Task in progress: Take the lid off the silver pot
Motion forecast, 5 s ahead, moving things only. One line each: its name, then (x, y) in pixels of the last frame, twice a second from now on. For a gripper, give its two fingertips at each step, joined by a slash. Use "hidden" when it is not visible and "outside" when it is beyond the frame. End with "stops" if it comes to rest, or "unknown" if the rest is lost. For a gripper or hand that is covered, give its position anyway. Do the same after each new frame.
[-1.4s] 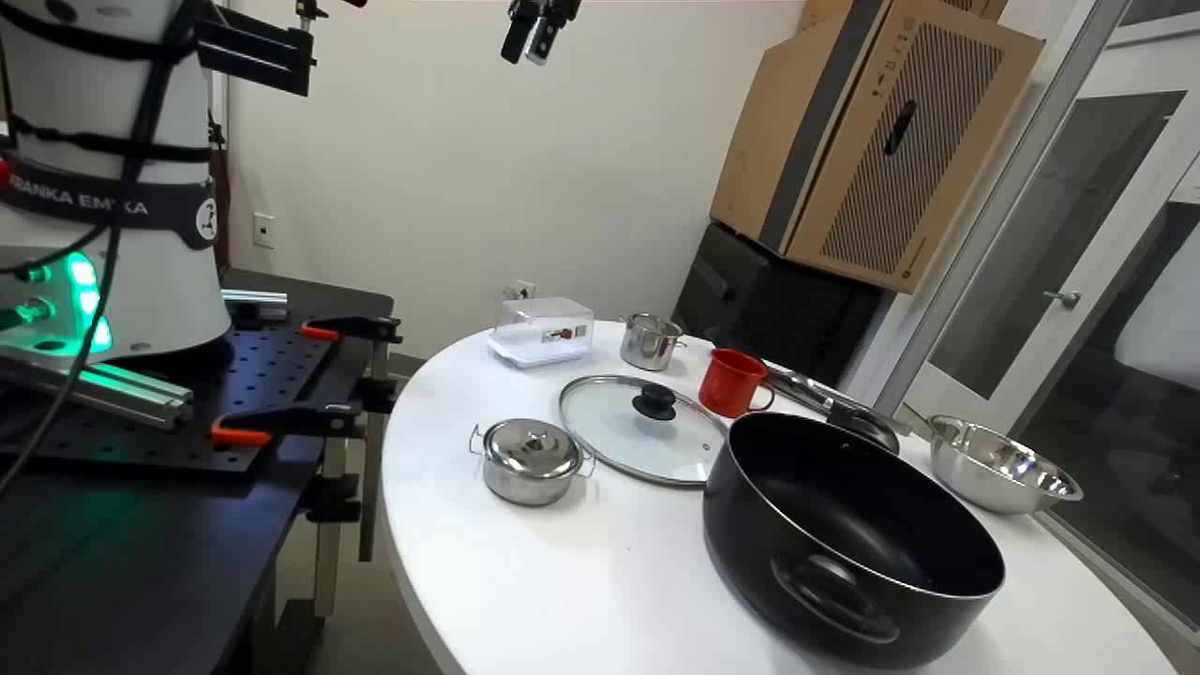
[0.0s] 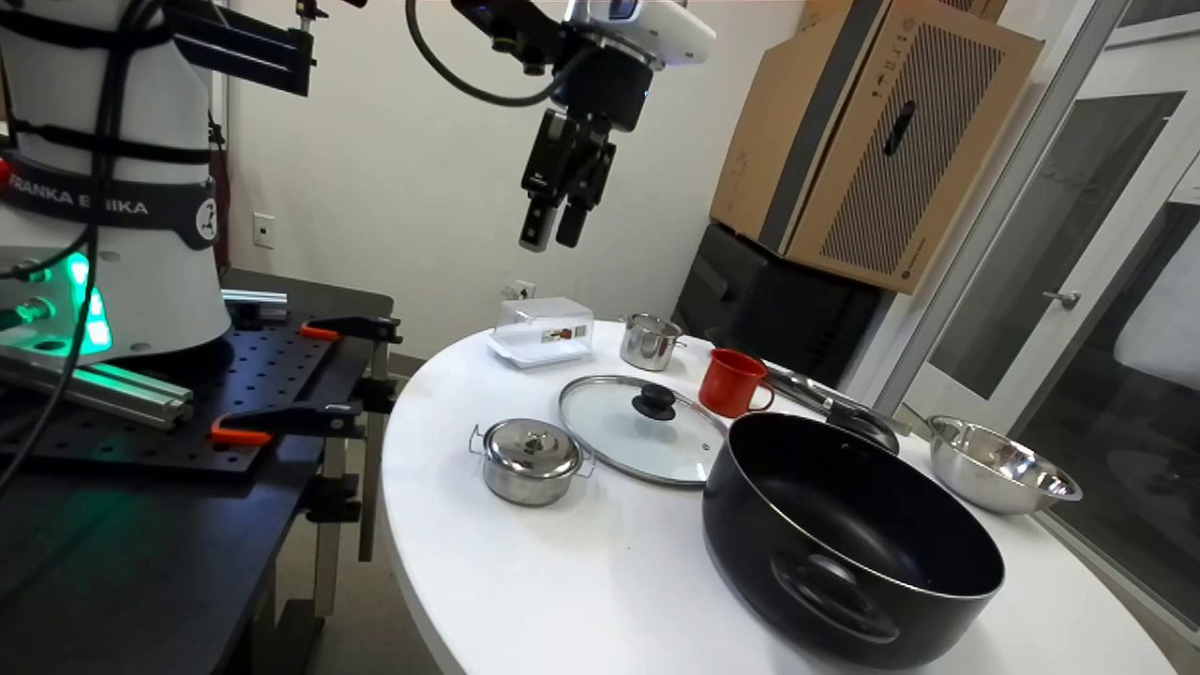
gripper: (535, 252)/(566, 248) (535, 254)/(569, 249) (528, 303)/(587, 287) (522, 363)/(589, 343) (505, 408)/(576, 387) (498, 430)/(567, 409) (512, 439)/(573, 419) (514, 447)/(573, 427) (534, 451)/(564, 441) (555, 446)/(555, 446) (550, 447)/(560, 443)

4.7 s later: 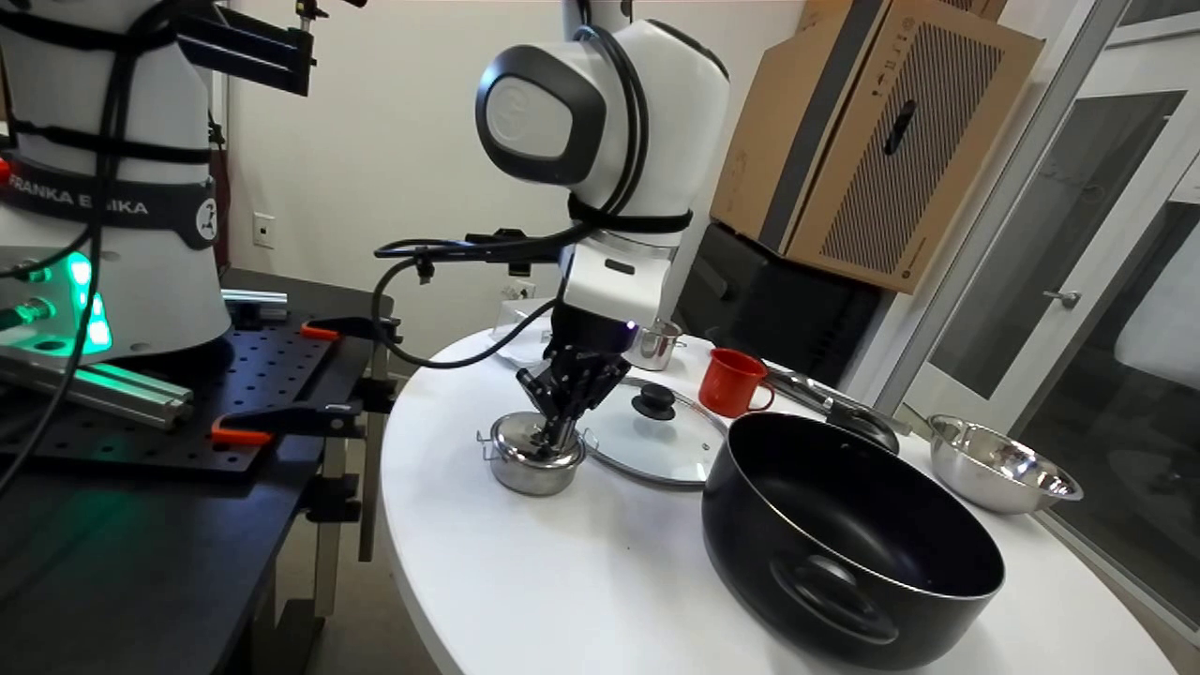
small silver lid: (538, 439) (538, 439) (538, 439) (542, 438) (546, 436) (571, 414) (637, 352) (643, 435) (629, 481) (615, 525) (602, 562)
gripper: (554, 446)/(555, 446) (541, 447)/(568, 437) (519, 440)/(578, 419) (524, 439)/(568, 424) (546, 433)/(558, 428) (551, 408)/(564, 403) (629, 347)/(644, 343) (638, 424)/(657, 422) (609, 501)/(628, 499) (601, 533)/(619, 531) (598, 550)/(615, 548)

